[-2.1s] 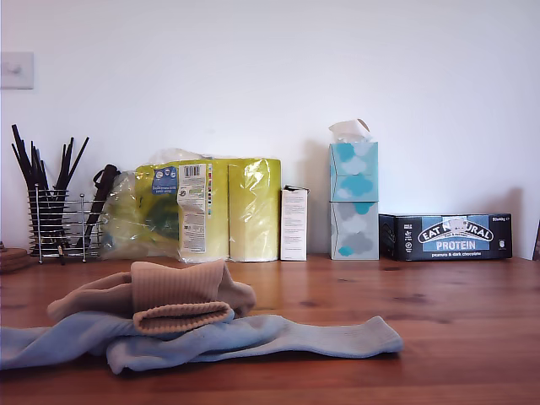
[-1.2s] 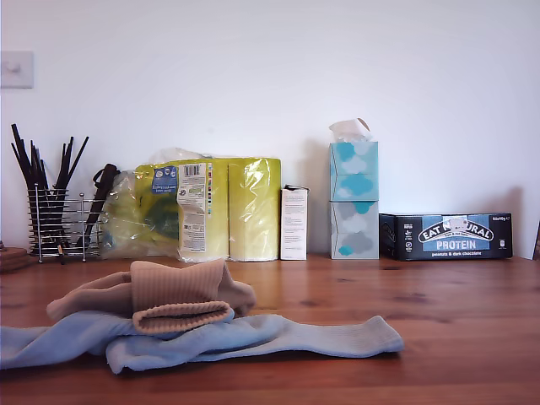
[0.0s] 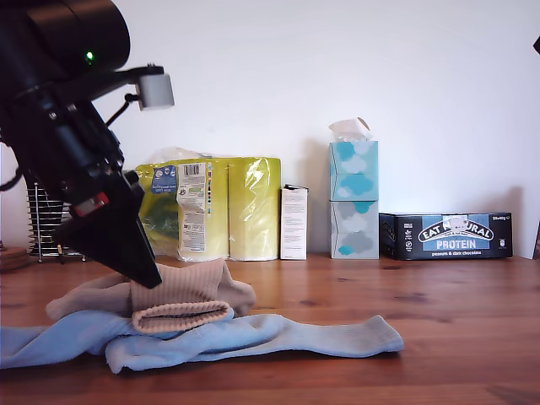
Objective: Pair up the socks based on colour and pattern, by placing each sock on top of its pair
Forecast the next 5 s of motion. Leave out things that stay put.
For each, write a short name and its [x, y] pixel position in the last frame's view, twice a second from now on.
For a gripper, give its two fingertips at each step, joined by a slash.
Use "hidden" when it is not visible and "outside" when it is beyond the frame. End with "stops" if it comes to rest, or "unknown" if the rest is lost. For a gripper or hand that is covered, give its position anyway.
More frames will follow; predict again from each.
light blue sock: [251, 342] [251, 342] [253, 340] [255, 338] [255, 338] [255, 339] [254, 339] [253, 337] [271, 337] [346, 334] [374, 325]
light blue sock: [101, 335] [101, 335] [104, 331] [106, 327] [106, 327] [106, 327] [103, 330] [101, 331] [103, 333] [108, 344] [110, 345]
beige ribbed sock: [190, 296] [191, 289] [195, 282] [199, 276] stops
beige ribbed sock: [110, 299] [114, 295] [123, 290] [132, 284] stops
left gripper: [151, 287]/[160, 282] [147, 289]/[156, 283] [156, 280]/[165, 275] [165, 271]/[174, 267] [182, 235]/[194, 228] [199, 250]/[210, 243] [180, 328]/[190, 322] [182, 332]/[192, 326] [179, 328]/[188, 322] [162, 314]/[171, 309] [167, 290]/[176, 284]
right gripper: [533, 46]/[538, 54] [534, 46]/[538, 54] [511, 69]/[519, 79] [488, 92]/[499, 105] [443, 141]/[455, 152] [380, 211]/[390, 220] [342, 264]/[351, 272] [364, 324]/[375, 331] [383, 336]/[394, 341] [424, 311]/[435, 314] [381, 239]/[393, 244]

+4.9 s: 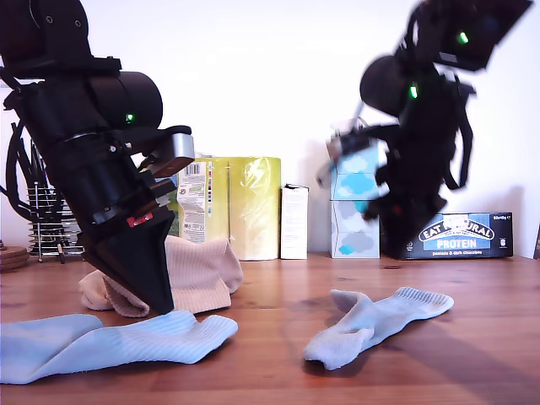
light blue sock: [374, 325] [374, 325] [374, 325] [374, 325] [382, 330] [402, 345] [422, 359] [435, 367] [435, 367] [430, 365] [416, 359]
left gripper: [164, 315]/[173, 309] [180, 192]/[188, 186] [125, 114]/[136, 104] [38, 35]/[51, 23] [24, 23]/[36, 9] [36, 36]/[49, 22] [48, 49]/[61, 35] [56, 57]/[68, 43] [60, 60]/[72, 47] [70, 57]/[81, 43] [75, 57]/[87, 44]
right gripper: [384, 253]/[396, 258] [372, 184]/[381, 188] [396, 143]/[406, 150] [381, 219]/[391, 227] [347, 294]/[359, 302] [390, 329]/[404, 336] [433, 363]/[450, 370] [409, 304]/[425, 311] [379, 292]/[391, 297] [368, 329]/[381, 332] [344, 318]/[356, 320]

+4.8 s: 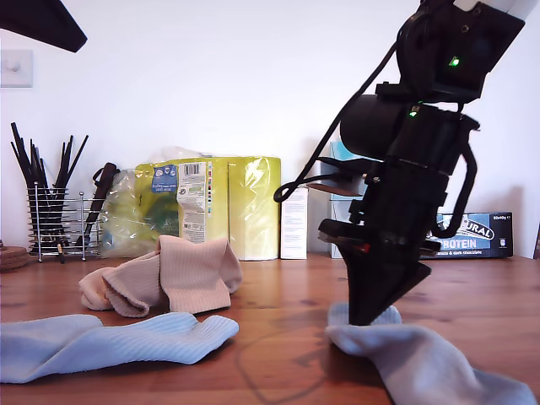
light blue sock: [424, 363] [404, 353] stops
light blue sock: [110, 345] [110, 345] [110, 345] [110, 345] [110, 345] [119, 336] [181, 253] [249, 150] [244, 151] [258, 153] [314, 161]
left gripper: [75, 52]/[87, 39] [75, 63]/[87, 51] [111, 150]/[123, 140] [147, 237]/[158, 230] [183, 324]/[194, 320] [183, 320]/[192, 315] [214, 207]/[223, 200] [250, 75]/[260, 66] [269, 65]/[280, 55] [275, 61]/[289, 51] [267, 70]/[282, 57]
right gripper: [350, 324]/[364, 326] [334, 309]/[344, 312] [377, 219]/[388, 226] [420, 130]/[433, 140] [462, 40]/[477, 53] [459, 47]/[473, 59] [409, 55]/[427, 69] [346, 66]/[368, 85] [326, 63]/[351, 90] [319, 49]/[340, 67] [348, 25]/[366, 31]

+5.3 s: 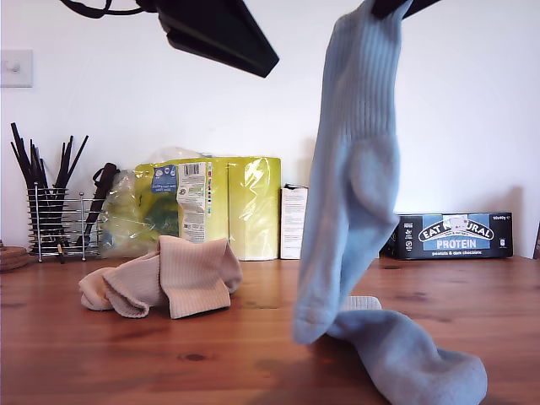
light blue sock: [354, 167] [376, 174] [398, 180] [395, 205] [354, 259] [326, 306] [323, 318] [324, 317] stops
left gripper: [264, 78]/[278, 60] [252, 81]/[266, 66] [239, 83]/[253, 72] [227, 87]/[240, 77] [213, 92]/[227, 82] [200, 96]/[214, 86] [196, 97]/[210, 88] stops
right gripper: [374, 13]/[391, 21] [396, 8]/[412, 13] [419, 3]/[433, 5] [418, 42]/[431, 43] [385, 147]/[396, 149] [364, 237]/[374, 240] [371, 239]/[386, 240] [355, 199]/[386, 205] [326, 202]/[372, 218] [335, 260]/[368, 269] [356, 270]/[367, 272]

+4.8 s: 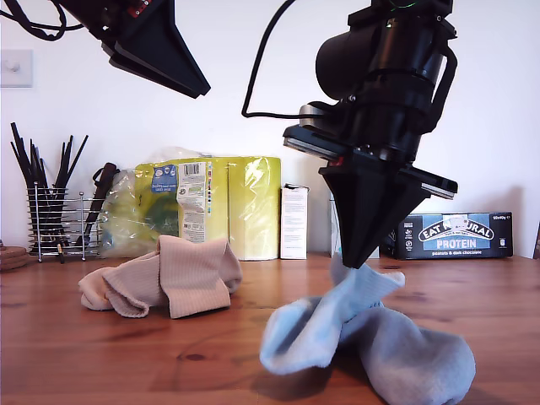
beige ribbed sock: [199, 276] [199, 276] [199, 276] [199, 276] [199, 276] [199, 282] [196, 289] [196, 284] [202, 292] [210, 290] [200, 288]
beige ribbed sock: [133, 284] [133, 284] [133, 284] [133, 284] [133, 284] [134, 288] [133, 291] [136, 289] [137, 291] [142, 291] [143, 292]
left gripper: [196, 98]/[210, 88] [196, 98]/[210, 88] [196, 98]/[210, 88] [166, 173]/[176, 166] [181, 240]/[189, 235] [176, 252]/[194, 243] [158, 267]/[187, 252] [148, 268]/[179, 253] [159, 285]/[192, 266] [189, 255]/[201, 251] [185, 227]/[197, 223]
right gripper: [345, 265]/[357, 267] [372, 278]/[382, 279] [431, 325]/[444, 327] [389, 143]/[400, 149] [418, 0]/[426, 3] [442, 38]/[453, 45] [456, 60]/[469, 71] [450, 57]/[463, 68] [451, 57]/[464, 68] [455, 62]/[469, 72] [458, 64]/[472, 74]

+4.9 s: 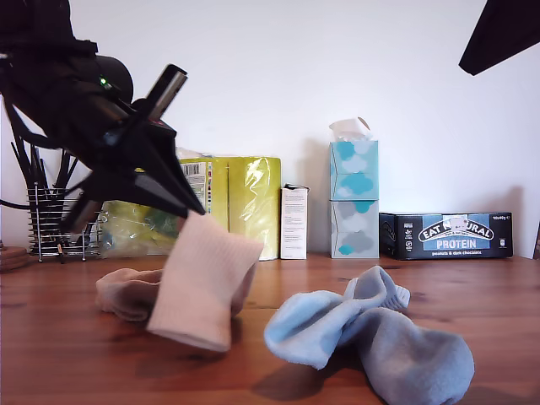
beige ribbed sock: [205, 281] [180, 315] [184, 321] [186, 325] [186, 325] [197, 335] [204, 344] [207, 349] stops
left gripper: [191, 217]/[203, 213] [161, 268]/[172, 265] [155, 293]/[166, 283] [178, 295]/[188, 288] [179, 331]/[189, 326] [187, 362]/[200, 356] [200, 301]/[214, 293] [185, 246]/[197, 238] [121, 232]/[142, 223] [106, 247]/[134, 245] [130, 285]/[146, 287]
right gripper: [459, 65]/[473, 75] [454, 62]/[468, 72] [448, 56]/[462, 67] [446, 51]/[461, 63] outside outside outside outside outside outside outside

